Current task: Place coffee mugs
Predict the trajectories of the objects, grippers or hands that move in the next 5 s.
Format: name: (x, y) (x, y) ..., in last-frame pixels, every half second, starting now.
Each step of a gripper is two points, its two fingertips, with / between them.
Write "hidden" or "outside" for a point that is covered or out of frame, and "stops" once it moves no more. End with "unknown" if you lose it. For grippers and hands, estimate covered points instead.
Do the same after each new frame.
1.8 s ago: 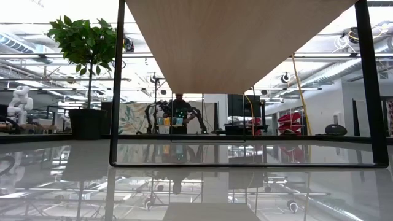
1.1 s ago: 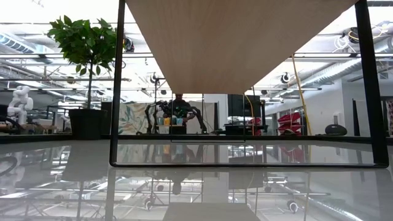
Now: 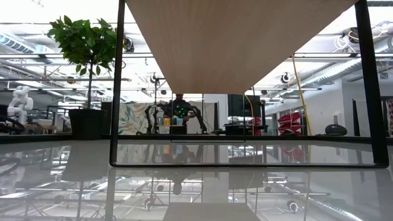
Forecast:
robot's left gripper: outside outside outside outside outside outside outside (157, 7)/outside outside outside (155, 14)/(158, 3)

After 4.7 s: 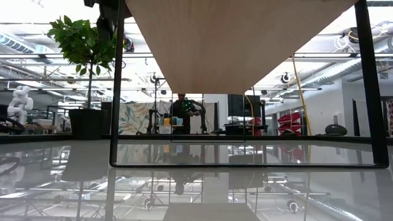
robot's left gripper: (162, 5)/outside (151, 7)/(153, 1) outside outside outside outside outside outside outside outside outside

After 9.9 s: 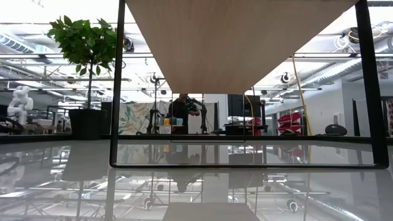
robot's left gripper: outside outside outside (132, 8)/(132, 8) (135, 25)/(135, 25) (134, 29)/(134, 29) (120, 25)/(120, 25) (108, 28)/(108, 28) (107, 43)/(107, 43) (103, 45)/(103, 45) (103, 60)/(103, 60)
robot's right gripper: outside outside outside (296, 13)/(296, 13) (298, 25)/(298, 25) (303, 37)/(303, 37) (304, 59)/(304, 59) (295, 66)/(295, 66) (295, 67)/(295, 67) (295, 76)/(295, 76) (300, 64)/(300, 64)

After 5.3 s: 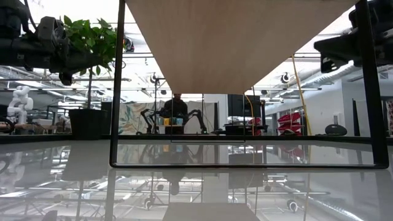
robot's left gripper: (103, 60)/(103, 60) (103, 60)/(103, 60) (100, 50)/(100, 50) (93, 47)/(93, 47) (89, 48)/(88, 48) (90, 49)/(90, 49) (91, 46)/(91, 46) stops

